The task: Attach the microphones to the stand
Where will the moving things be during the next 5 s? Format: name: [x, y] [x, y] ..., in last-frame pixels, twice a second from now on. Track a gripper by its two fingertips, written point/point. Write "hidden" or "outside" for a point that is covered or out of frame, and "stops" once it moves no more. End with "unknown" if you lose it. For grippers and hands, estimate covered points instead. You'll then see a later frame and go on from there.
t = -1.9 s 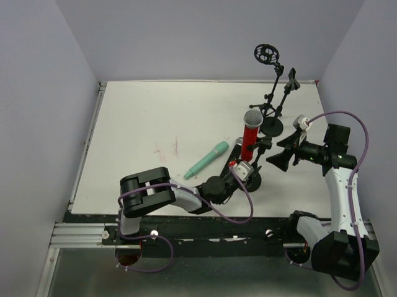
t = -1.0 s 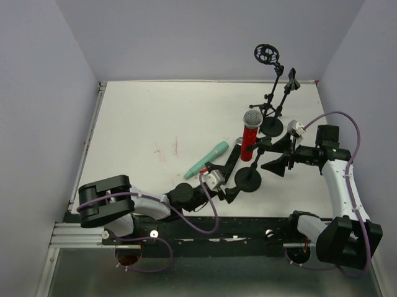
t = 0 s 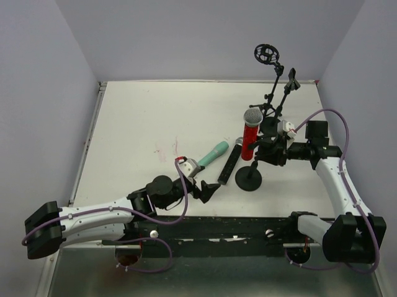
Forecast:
red microphone: [250, 133] [254, 127] [282, 103] [308, 79] [321, 71] [323, 70] [325, 68] stops
black round-base microphone stand: [253, 165] [263, 165] [286, 149] [303, 128] [310, 116] [310, 114] stops
robot's left gripper: [206, 168]/[220, 184] [200, 168]/[214, 183] [191, 168]/[206, 183] [187, 166]/[203, 181] [186, 167]/[202, 181] [186, 166]/[202, 180] [185, 165]/[201, 179] stops
robot's right gripper: [255, 156]/[255, 154] [264, 153]/[264, 153] [288, 134]/[288, 134] [309, 112]/[309, 112] [313, 105]/[313, 105] [314, 102]/[316, 102] [309, 106]/[323, 102] [318, 113]/[338, 108] [298, 130]/[313, 120] [280, 122]/[295, 112] [275, 107]/[291, 99]

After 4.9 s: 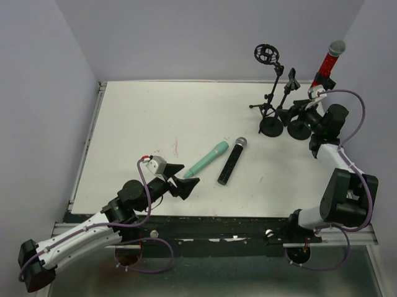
black round-base microphone stand: [279, 110] [279, 110] [279, 110] [281, 111] [277, 129] [266, 147] [264, 153] stops
robot's left gripper: [185, 166]/[199, 178] [184, 165]/[199, 177] [185, 164]/[200, 176] [186, 163]/[201, 175] [185, 162]/[199, 175] [185, 163]/[200, 175] [189, 165]/[204, 177] [192, 167]/[206, 179] [194, 162]/[209, 171] [204, 151]/[219, 162] [198, 160]/[211, 171]
robot's right gripper: [277, 109]/[293, 101] [277, 102]/[284, 99] [279, 99]/[283, 98] [282, 102]/[284, 101] [274, 117]/[276, 115] [262, 141]/[262, 139] [258, 145]/[258, 143] [262, 151]/[264, 144] [274, 153]/[283, 139] [275, 155]/[286, 144] [275, 154]/[286, 144]

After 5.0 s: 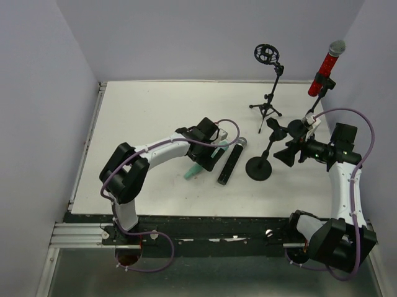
mint green microphone: [208, 159] [207, 159] [204, 152] [210, 138] [233, 120] [252, 110] [260, 106] [265, 102] [268, 98] [266, 98] [265, 101]
robot's left gripper: [199, 160]/[212, 170] [197, 166]/[203, 170] [193, 164]/[199, 168] [201, 156]/[207, 160] [234, 133]/[237, 139] [253, 126]/[255, 132] [262, 121]/[265, 127] [267, 118]/[270, 123] [269, 115]/[273, 120] [257, 111]/[266, 124] [259, 95]/[264, 109]
robot's right gripper: [275, 154]/[286, 144] [274, 154]/[286, 144] [277, 151]/[290, 143] [293, 123]/[313, 118] [274, 134]/[282, 117] [263, 141]/[265, 122] [257, 144]/[255, 126] [256, 142]/[253, 126] [255, 136]/[252, 130] [254, 140]/[252, 135] [253, 141]/[251, 136]

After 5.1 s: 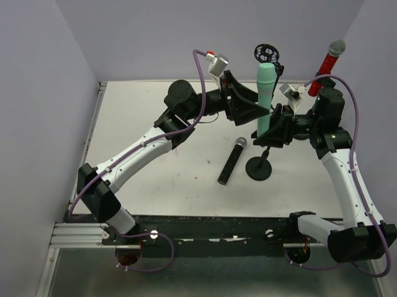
black round-base microphone stand: [265, 154] [265, 154] [265, 154] [265, 154] [265, 154] [265, 154] [265, 154] [265, 154] [262, 156] [255, 163] [249, 169]
mint green microphone: [265, 101] [265, 101] [265, 102] [229, 103] [211, 127] [206, 139] [205, 141] [205, 140] stops
robot's left gripper: [262, 96]/[268, 108] [268, 96]/[272, 104] [271, 100]/[273, 104] [237, 95]/[239, 102] [217, 128]/[220, 136] [211, 138]/[213, 147] [211, 140]/[213, 149] [211, 138]/[213, 146] stops
robot's right gripper: [253, 141]/[251, 135] [253, 141]/[251, 136] [253, 142]/[251, 136] [266, 131]/[275, 110] [278, 143]/[292, 124] [270, 167]/[280, 151] [266, 159]/[272, 142] [264, 153]/[268, 142] [263, 151]/[263, 148] [256, 158]/[256, 156] [248, 168]/[247, 162]

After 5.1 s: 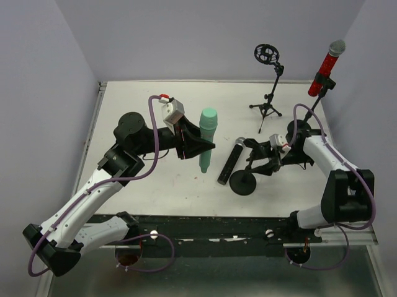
mint green microphone: [207, 139] [207, 139] [206, 138] [206, 137] [208, 136] [212, 132] [218, 127] [221, 125] [221, 126] [226, 124] [239, 122]
robot's left gripper: [213, 136]/[215, 144] [212, 136]/[215, 144] [212, 136]/[214, 144] [212, 135]/[214, 143] [215, 134]/[217, 142] [216, 134]/[218, 142] [221, 129]/[223, 137] [228, 123]/[229, 131] [228, 125]/[229, 132] [228, 124]/[230, 132] [247, 117]/[248, 124]
robot's right gripper: [248, 171]/[246, 160] [254, 169]/[255, 149] [263, 156]/[269, 133] [261, 163]/[264, 140] [260, 161]/[263, 139] [260, 159]/[262, 142] [261, 158]/[262, 145] [260, 165]/[262, 143] [259, 161]/[261, 141] [258, 157]/[260, 147] [259, 158]/[260, 148]

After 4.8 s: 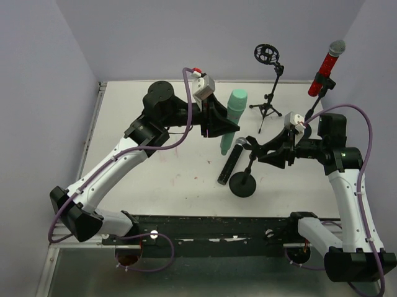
mint green microphone: [233, 120] [248, 125] [252, 131] [253, 131] [251, 131] [245, 132] [247, 134] [251, 138] [252, 140] [252, 141] [252, 144]
robot's left gripper: [239, 119]/[240, 127] [255, 125]/[257, 133] [257, 131]/[258, 139] [260, 130]/[261, 138] [258, 130]/[260, 138] [249, 127]/[251, 135] [255, 132]/[256, 140] [258, 134]/[259, 141] [258, 137]/[260, 144] [259, 137]/[261, 145] [244, 127]/[253, 150]
robot's right gripper: [259, 158]/[260, 148] [259, 159]/[260, 148] [258, 158]/[260, 148] [258, 160]/[260, 146] [257, 158]/[258, 152] [257, 159]/[258, 153] [257, 159]/[258, 152] [257, 159]/[258, 152] [257, 159]/[258, 152] [257, 166]/[258, 146] [258, 167]/[260, 146]

